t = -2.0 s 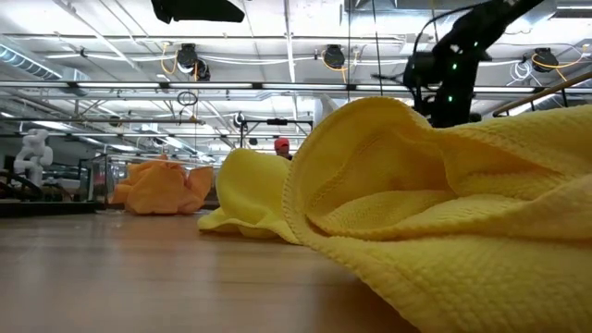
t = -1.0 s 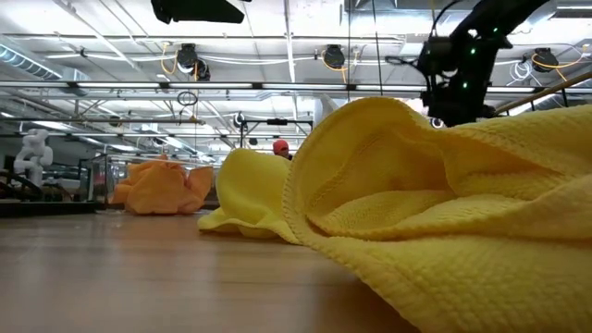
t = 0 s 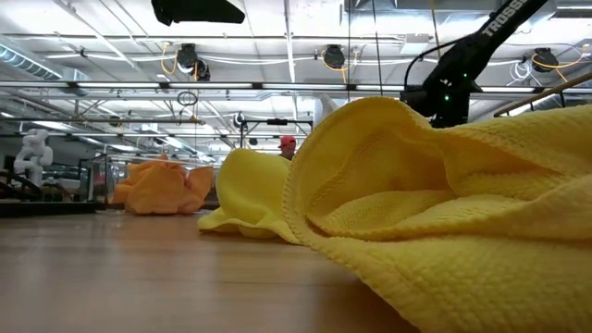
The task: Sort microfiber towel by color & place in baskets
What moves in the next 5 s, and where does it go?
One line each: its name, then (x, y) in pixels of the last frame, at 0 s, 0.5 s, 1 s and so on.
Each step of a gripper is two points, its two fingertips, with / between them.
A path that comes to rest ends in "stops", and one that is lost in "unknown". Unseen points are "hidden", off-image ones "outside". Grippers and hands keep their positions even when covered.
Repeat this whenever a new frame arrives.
yellow microfiber towel: (276, 197) (276, 197) (276, 197) (276, 197) (276, 197) (276, 197) (279, 202) (283, 192) (294, 155) (302, 92) (317, 60)
robot's left gripper: (244, 16)/outside (244, 16)/outside (244, 16)/outside (244, 17)/outside (256, 61)/(268, 49) (260, 135)/(274, 146) (264, 195)/(269, 208) (269, 214)/(270, 215) (288, 128)/(289, 128) (300, 20)/(300, 19) outside
robot's right gripper: (446, 194)/(446, 194) (468, 158)/(468, 158) (467, 177)/(467, 177) (474, 183)/(474, 183) (475, 119)/(475, 119) (455, 112)/(455, 112) (429, 87)/(429, 87) (406, 71)/(406, 71) (363, 82)/(363, 87) (351, 98)/(353, 117) (357, 15)/(352, 49)

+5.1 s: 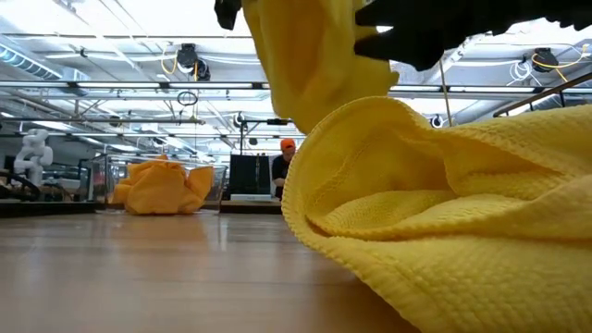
yellow microfiber towel: (320, 56) (328, 56) (332, 53) (330, 48) (305, 39) (335, 62) (347, 77) (341, 85) (336, 80) (332, 68) (337, 52)
robot's left gripper: outside outside outside outside outside outside outside outside (332, 0)/(333, 2) outside outside
robot's right gripper: (356, 20)/(355, 48) outside/(378, 20) outside/(393, 9) (329, 5)/(332, 17) outside outside outside outside outside outside/(387, 16) (340, 19)/(342, 32)

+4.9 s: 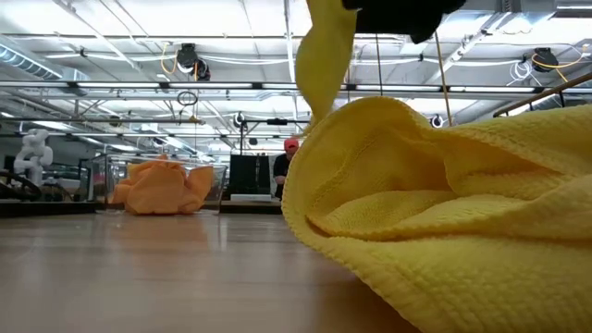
yellow microfiber towel: (328, 57) (369, 31) (391, 17) hidden (340, 60) (367, 63) (381, 51) (408, 25) (433, 9) (428, 4) (420, 5)
robot's right gripper: (345, 6)/(346, 29) outside outside outside outside outside (369, 3)/(374, 20) outside outside outside outside

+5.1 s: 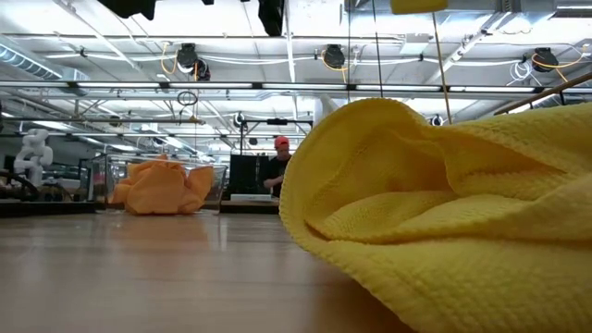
yellow microfiber towel: (419, 6) (400, 2) hidden hidden (581, 69) hidden hidden hidden hidden hidden hidden
yellow microfiber towel: (451, 213) (451, 213) (451, 213) (451, 213) (451, 213) (451, 213) (451, 213) (451, 213) (450, 194) (447, 171) (418, 145)
robot's left gripper: outside outside outside outside (341, 22)/outside (376, 47)/outside (390, 66)/(391, 9) (382, 63)/(358, 5) (379, 180)/(345, 191) (363, 198)/(363, 199) outside
robot's right gripper: outside outside outside outside outside outside outside outside outside outside outside/(430, 22)

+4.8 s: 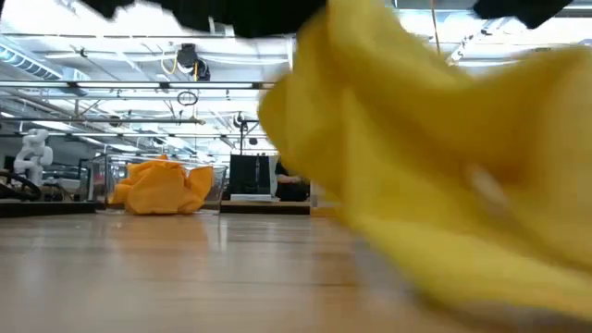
yellow microfiber towel: (446, 157) (375, 127) (305, 97) (302, 73) (348, 52) (353, 45) (348, 45) (342, 43) (335, 41) (338, 34) (309, 16)
robot's left gripper: (369, 29)/(369, 29) outside outside outside outside (343, 43)/(370, 41) (312, 40)/(313, 40) outside (350, 9)/(378, 1) (349, 42)/(358, 45) outside
robot's right gripper: outside/(481, 13) outside outside outside outside outside outside outside outside outside outside

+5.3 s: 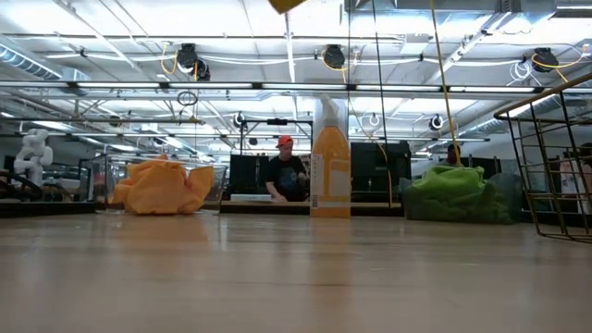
yellow microfiber towel: (287, 5) hidden hidden hidden hidden hidden (569, 85) (574, 134) hidden (588, 221) (588, 221)
robot's left gripper: outside outside outside outside outside outside outside outside outside outside (330, 22)/(330, 21)

